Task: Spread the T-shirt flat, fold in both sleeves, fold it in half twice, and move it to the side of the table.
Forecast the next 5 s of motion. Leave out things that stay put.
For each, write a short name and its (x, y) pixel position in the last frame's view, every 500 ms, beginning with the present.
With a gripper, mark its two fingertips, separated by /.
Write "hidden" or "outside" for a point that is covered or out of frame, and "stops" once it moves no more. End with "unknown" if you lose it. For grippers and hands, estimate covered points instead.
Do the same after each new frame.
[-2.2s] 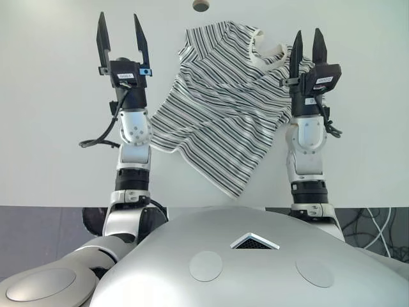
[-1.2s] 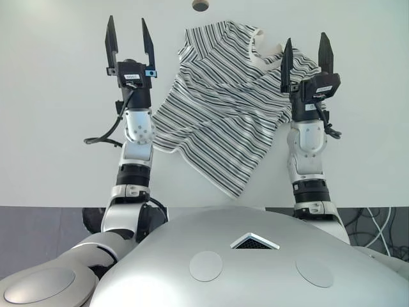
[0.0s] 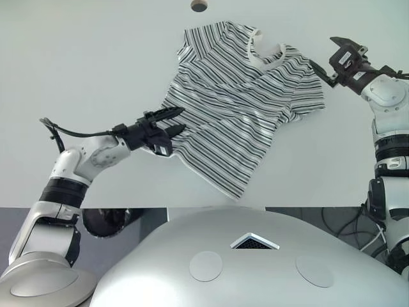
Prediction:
striped T-shirt: (230, 102) (232, 108) (234, 111) (234, 111) (233, 111) (232, 110) (236, 112) (242, 118) stops
left gripper: (185, 109)/(187, 126) (201, 125)/(204, 146) (216, 104)/(226, 130) (182, 42)/(197, 68) (199, 51)/(204, 71) (191, 59)/(193, 78) (187, 72)/(189, 90) (196, 91)/(200, 112) (195, 132)/(196, 153) (178, 137)/(179, 157) (144, 94)/(156, 113)
right gripper: (309, 60)/(330, 38) (298, 55)/(308, 29) (274, 33)/(286, 8) (277, 117)/(287, 91) (265, 181)/(265, 154) (271, 181)/(269, 156) (283, 176)/(281, 152) (292, 141)/(300, 112) (320, 72)/(345, 40) (342, 46)/(375, 18) (349, 59)/(381, 39)

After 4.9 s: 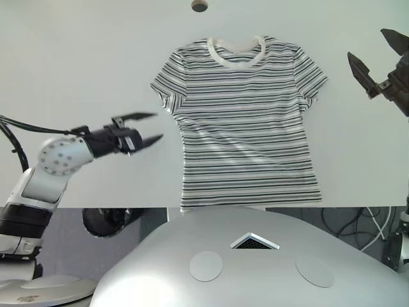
left gripper: (158, 114)/(164, 134) (140, 98)/(156, 105) (150, 111)/(164, 111) (155, 106)/(169, 105) (161, 103)/(171, 103) (167, 100)/(170, 101) (181, 101)/(183, 103) (180, 106)/(184, 108) (165, 108)/(171, 111) (149, 93)/(152, 95) (154, 85)/(157, 88)
right gripper: (348, 52)/(381, 29) (352, 71)/(383, 54) (351, 75)/(382, 58) (348, 77)/(378, 58) (346, 78)/(376, 59) (342, 82)/(371, 63) (334, 86)/(362, 68) (328, 88)/(355, 71) (324, 91)/(350, 74) (325, 92)/(352, 76) (326, 95)/(353, 78)

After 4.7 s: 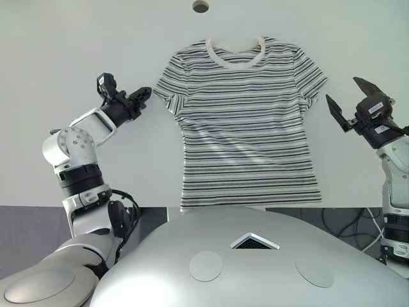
left gripper: (149, 88)/(152, 90) (158, 83)/(160, 86) (161, 86)/(163, 88) (165, 79)/(167, 81) (174, 74)/(176, 77) (193, 75)/(195, 77) (190, 62)/(194, 65) (154, 31)/(163, 34) (129, 9)/(142, 12) (142, 23)/(154, 26) (147, 29)/(158, 32)
right gripper: (326, 95)/(353, 77) (326, 95)/(353, 78) (325, 96)/(352, 79) (323, 96)/(350, 79) (320, 97)/(346, 80) (314, 100)/(339, 83) (312, 99)/(335, 85) (317, 93)/(337, 86) (320, 87)/(337, 85) (315, 79)/(330, 78) (315, 79)/(324, 77)

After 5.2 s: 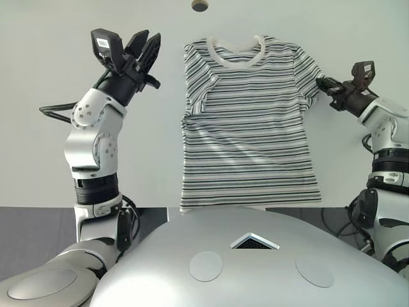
left gripper: (148, 30)/(160, 33) (155, 35)/(167, 38) (168, 44)/(180, 47) (168, 50)/(180, 54) (164, 96)/(171, 107) (177, 189)/(169, 198) (189, 192)/(181, 198) (196, 199)/(183, 207) (195, 194)/(190, 197) (193, 191)/(189, 194) (190, 187)/(187, 190)
right gripper: (316, 79)/(321, 77) (311, 68)/(315, 66) (265, 74)/(269, 71) (252, 90)/(257, 84) (336, 118)/(343, 112) (331, 171)/(337, 153) (321, 169)/(327, 151) (317, 163)/(323, 145) (326, 177)/(330, 159) (332, 172)/(330, 157) (320, 198)/(311, 183)

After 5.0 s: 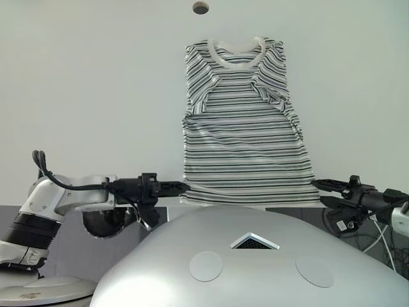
striped T-shirt: (242, 126) (241, 125) (240, 124) (237, 129) (234, 133) (230, 108) (226, 96) (226, 95) (233, 100) (251, 111) (256, 115)
left gripper: (190, 187)/(187, 190) (189, 184)/(186, 187) (189, 182)/(185, 185) (176, 175)/(173, 178) (164, 169)/(160, 171) (161, 81)/(160, 86) (140, 40)/(151, 50) (117, 17)/(143, 35) (140, 13)/(170, 39) (154, 18)/(178, 45) (165, 38)/(181, 65)
right gripper: (320, 198)/(311, 183) (312, 191)/(306, 182) (305, 184)/(302, 181) (319, 168)/(316, 165) (332, 152)/(330, 150) (304, 92)/(301, 87) (285, 61)/(288, 51) (270, 59)/(278, 46) (242, 84)/(246, 68) (245, 118)/(245, 104) (255, 145)/(253, 130)

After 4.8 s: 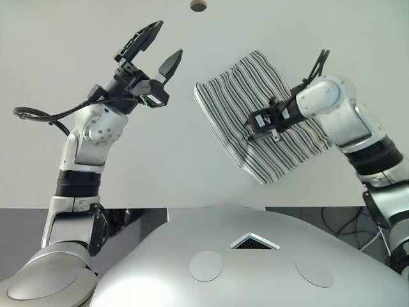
striped T-shirt: (262, 118) (248, 112) (234, 107) (223, 102) (223, 102) (223, 102) (223, 103) (222, 112) (222, 130) (222, 149) (219, 134)
left gripper: (163, 21)/(182, 49) (168, 64)/(179, 89) (173, 107)/(177, 128) (180, 141)/(177, 159) (193, 137)/(188, 155) (195, 139)/(188, 152) (194, 143)/(187, 152) (195, 151)/(187, 160) (192, 164)/(187, 174) (190, 176)/(186, 187) (185, 118)/(181, 131)
right gripper: (247, 139)/(244, 125) (267, 155)/(266, 138) (287, 171)/(288, 150) (300, 182)/(303, 159) (286, 174)/(286, 153) (270, 166)/(267, 147) (257, 158)/(253, 142) (259, 157)/(254, 144) (272, 164)/(267, 153) (285, 171)/(280, 162) (263, 133)/(259, 126)

